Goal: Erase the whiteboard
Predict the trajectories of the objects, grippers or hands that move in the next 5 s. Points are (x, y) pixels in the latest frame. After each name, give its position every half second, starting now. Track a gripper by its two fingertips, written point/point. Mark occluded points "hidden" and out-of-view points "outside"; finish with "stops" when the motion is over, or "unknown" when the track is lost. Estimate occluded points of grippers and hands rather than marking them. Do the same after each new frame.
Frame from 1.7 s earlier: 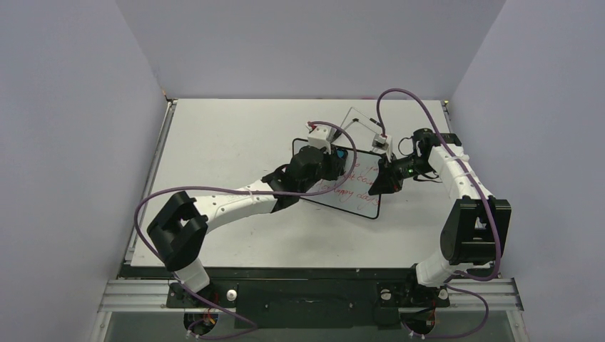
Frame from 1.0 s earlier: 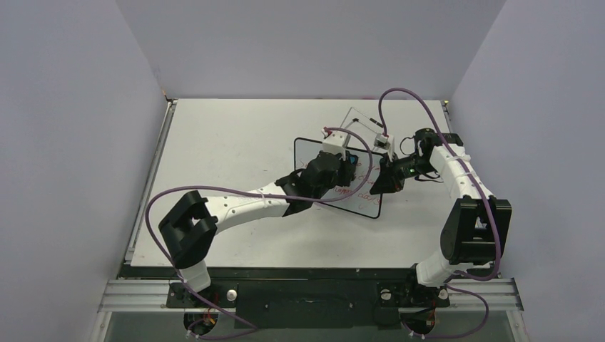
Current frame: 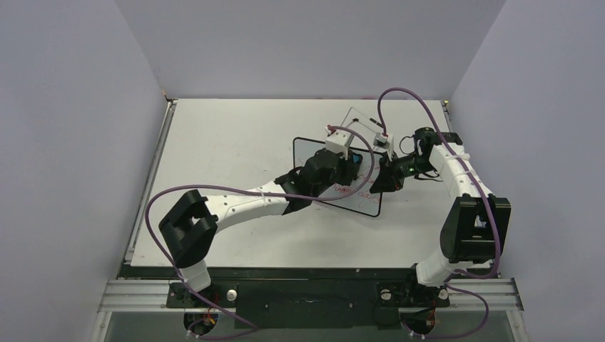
blue eraser: (356, 162) (354, 165) (355, 166) (356, 168) (355, 166) (352, 162) (365, 175) (357, 175) (351, 167) (361, 168) (361, 167)
robot's left gripper: (352, 162)/(356, 164) (354, 163)/(358, 165) (349, 165)/(354, 166) (353, 168)/(358, 169) (346, 164)/(351, 165) (345, 158)/(350, 159) (367, 179)/(372, 181) (336, 166)/(340, 167) (334, 163)/(338, 164) (371, 177)/(376, 179) (351, 167)/(355, 168)

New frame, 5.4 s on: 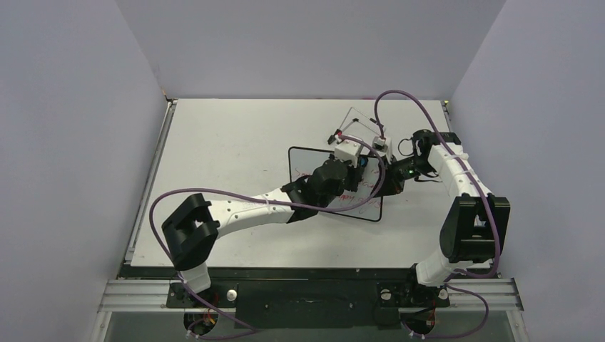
whiteboard with red writing: (336, 183) (336, 185) (335, 186) (334, 188) (332, 188) (333, 186) (333, 189) (333, 191) (331, 195) (330, 195) (330, 190)
blue eraser: (361, 166) (376, 172) (378, 177) (377, 185) (371, 184) (349, 169) (308, 171) (284, 167) (268, 182) (277, 185) (275, 183)
robot's left gripper: (357, 165)/(362, 167) (370, 167)/(374, 170) (369, 173)/(373, 177) (367, 182)/(371, 185) (354, 183)/(358, 187) (338, 168)/(343, 171) (305, 176)/(310, 177) (279, 166)/(284, 166) (268, 181)/(272, 182) (278, 182)/(281, 184) (276, 179)/(279, 181)

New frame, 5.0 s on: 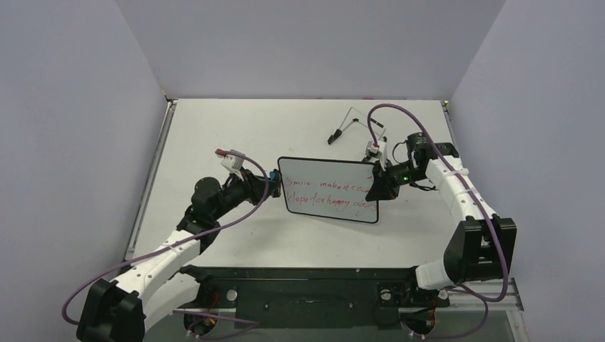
whiteboard with red writing: (330, 190) (335, 177) (331, 179) (329, 182) (328, 185) (327, 187) (327, 188) (326, 189) (325, 188) (322, 187) (293, 154)
blue eraser: (275, 182) (261, 207) (258, 212) stops
robot's left gripper: (275, 179)/(278, 181) (253, 204)/(259, 204) (255, 194)/(267, 194) (290, 149)/(298, 163) (317, 158)/(317, 175) (320, 170)/(320, 180) (320, 169)/(319, 179) (315, 163)/(315, 175) (318, 167)/(318, 175) (317, 175)/(317, 177) (287, 149)/(288, 150)
robot's right gripper: (366, 198)/(367, 196) (367, 187)/(368, 186) (366, 192)/(366, 190) (365, 194)/(365, 192) (365, 196)/(365, 194) (365, 198)/(365, 196) (365, 197)/(365, 196) (365, 198)/(365, 196) (364, 198)/(365, 196) (365, 202)/(366, 188) (380, 164)/(390, 140)

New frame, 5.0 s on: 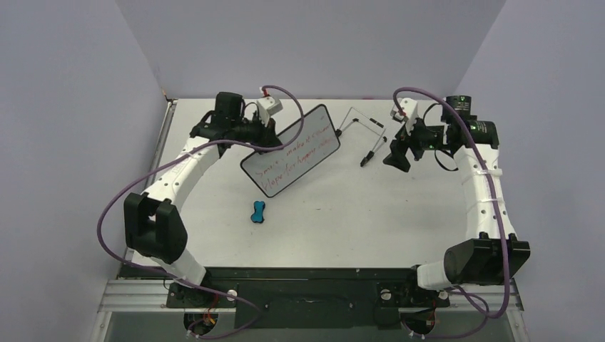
whiteboard with red writing: (291, 151) (248, 144) (192, 154) (178, 168) (178, 171) (214, 173) (278, 190) (309, 206) (311, 202) stops
blue eraser: (258, 212) (258, 212) (258, 212) (258, 212) (258, 212) (286, 197) (330, 172) (329, 166) (329, 161) (330, 159) (323, 161)
robot's left gripper: (284, 145)/(285, 147) (235, 140)/(237, 141) (184, 157)/(186, 157) (170, 176)/(172, 175) (170, 176)/(172, 174) (201, 174)/(203, 174) (275, 185)/(276, 185) (302, 194)/(303, 194) stops
robot's right gripper: (382, 161)/(393, 138) (314, 220)/(320, 198) (249, 213)/(269, 201) (253, 209)/(271, 203) (259, 211)/(266, 208) (284, 209)/(289, 204) (330, 182)/(333, 176) (332, 172)/(335, 167) (323, 175)/(326, 171) (333, 166)/(338, 164) (324, 167)/(328, 164)

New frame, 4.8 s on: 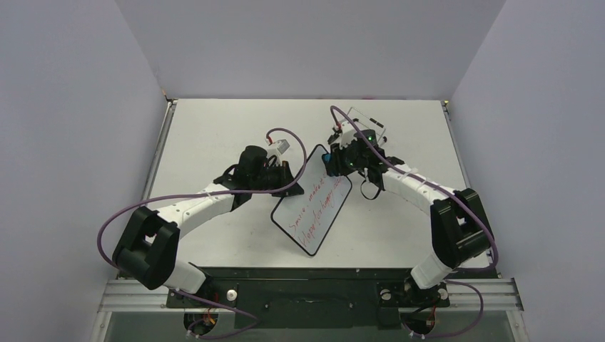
blue eraser: (328, 160) (316, 163) (318, 169) (300, 205) (294, 215) hidden hidden hidden hidden hidden hidden
robot's right gripper: (327, 167)/(331, 165) (311, 174)/(314, 170) (318, 175)/(322, 171) (302, 214)/(302, 208) (299, 220)/(299, 214) (290, 223)/(289, 216) (298, 224)/(298, 217) (292, 218)/(292, 211) (297, 222)/(297, 215) (291, 220)/(290, 214) (297, 225)/(296, 218)

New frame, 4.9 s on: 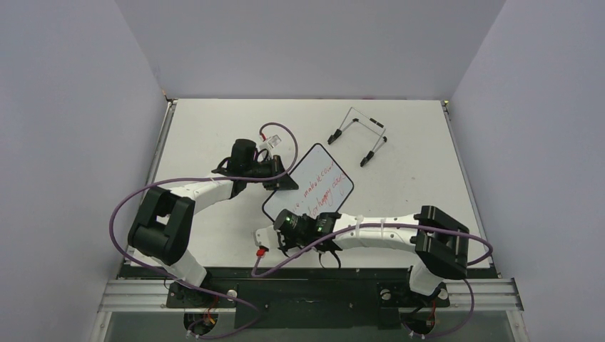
robot's right gripper: (296, 228)/(295, 222) (297, 206)/(297, 199) (306, 208)/(306, 202) (297, 220)/(296, 214) (299, 217)/(299, 210) (304, 216)/(304, 209) (307, 203)/(308, 197) (301, 206)/(302, 200) (312, 211)/(312, 204) (320, 198)/(321, 192) (318, 200)/(319, 194)

